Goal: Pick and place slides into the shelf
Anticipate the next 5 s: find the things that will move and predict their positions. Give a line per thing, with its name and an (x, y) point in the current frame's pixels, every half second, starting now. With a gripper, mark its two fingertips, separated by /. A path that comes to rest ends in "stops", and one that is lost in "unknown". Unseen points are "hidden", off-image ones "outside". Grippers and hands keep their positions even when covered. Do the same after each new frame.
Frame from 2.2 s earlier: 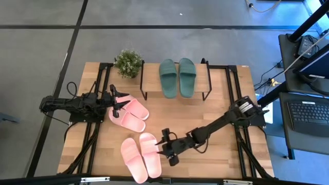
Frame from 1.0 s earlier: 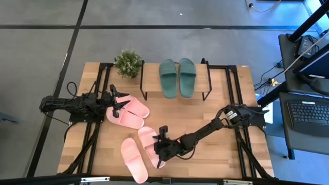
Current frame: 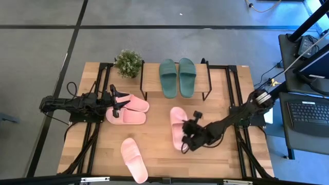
pink slide sandal: (179, 128) (186, 123) (192, 118) (197, 114) (198, 114) (197, 114) stops
robot's right gripper: (182, 121)/(182, 121) (192, 109)/(192, 109) (199, 108)/(199, 108) (201, 108)/(201, 108) (200, 109)/(201, 107) (199, 110)/(200, 108) (199, 111)/(201, 108) (196, 114)/(199, 107) (198, 135)/(199, 128) (198, 144)/(198, 137) (198, 147)/(198, 140)

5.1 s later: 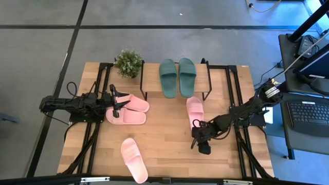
pink slide sandal: (196, 116) (195, 112) (195, 103) (194, 98) (194, 92) stops
robot's left gripper: (129, 95)/(130, 100) (129, 95)/(130, 100) (129, 95)/(130, 100) (129, 95)/(130, 100) (129, 95)/(130, 100) (129, 95)/(130, 100) (129, 95)/(130, 100) (129, 101)/(129, 107) (130, 120)/(127, 126) (135, 136)/(132, 142) (136, 141)/(136, 148)
robot's right gripper: (197, 146)/(197, 139) (195, 140)/(195, 133) (194, 130)/(195, 123) (193, 122)/(194, 116) (192, 115)/(193, 109) (192, 117)/(194, 110) (190, 124)/(190, 116) (193, 124)/(193, 116) (196, 122)/(196, 114) stops

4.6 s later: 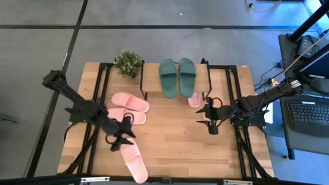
pink slide sandal: (134, 160) (134, 160) (134, 160) (134, 160) (134, 160) (134, 159) (134, 157) (133, 157) (132, 156) (132, 154) (143, 143)
robot's left gripper: (136, 138)/(134, 144) (137, 142)/(136, 148) (139, 142)/(139, 149) (142, 153)/(143, 160) (133, 158)/(136, 164) (126, 155)/(129, 160) (129, 151)/(132, 156) (129, 148)/(132, 153) (128, 147)/(131, 150) (127, 144)/(127, 144) (144, 132)/(144, 132)

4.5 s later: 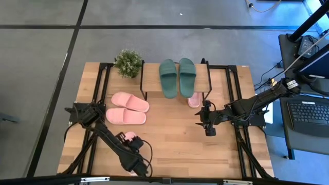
pink slide sandal: (132, 154) (143, 143) (154, 132) (164, 121) (167, 113) (169, 107) (170, 106) (172, 102) (173, 100) (173, 101) (173, 102)
robot's left gripper: (127, 144)/(127, 144) (144, 132)/(144, 132) (160, 108)/(160, 108) (164, 113)/(164, 113) (167, 108)/(167, 108) (168, 99)/(168, 99) (169, 100)/(169, 100) (170, 95)/(170, 95) (171, 93)/(171, 93) (171, 96)/(171, 96) (172, 98)/(172, 98)
robot's right gripper: (196, 124)/(195, 116) (193, 123)/(195, 117) (189, 123)/(190, 118) (184, 118)/(186, 111) (179, 125)/(181, 119) (177, 123)/(180, 116) (176, 123)/(179, 118) (175, 123)/(178, 118) (174, 121)/(177, 116) (174, 123)/(176, 118) (174, 123)/(175, 121)

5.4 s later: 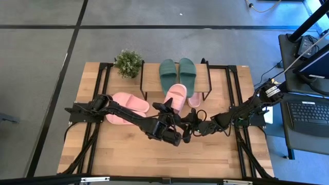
pink slide sandal: (173, 104) (173, 108) (167, 117) (172, 111) (174, 111) (176, 110) (180, 112) (182, 113) (180, 111) stops
green slide sandal: (168, 78) (168, 78) (168, 78) (168, 78) (170, 75) (171, 71) stops
robot's left gripper: (172, 98)/(172, 99) (172, 105)/(172, 106) (160, 120)/(161, 122) (155, 137)/(155, 139) (146, 132)/(147, 133) (145, 126)/(146, 128) (148, 125)/(149, 127) (148, 126)/(149, 128) (150, 130)/(149, 132) stops
robot's right gripper: (174, 123)/(175, 121) (175, 124)/(175, 122) (179, 124)/(179, 123) (183, 123)/(184, 121) (186, 129)/(186, 128) (188, 123)/(188, 122) (188, 124)/(189, 124) (190, 124)/(190, 124) (186, 123)/(187, 123) stops

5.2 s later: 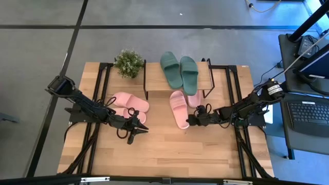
robot's right gripper: (186, 121)/(188, 121) (186, 119)/(188, 119) (189, 120)/(191, 120) (189, 120)/(191, 120) (187, 121)/(191, 120) (187, 122)/(192, 119) (196, 132)/(195, 124) (192, 131)/(193, 123) (188, 131)/(189, 123) (186, 138)/(185, 130) (185, 141)/(182, 133)

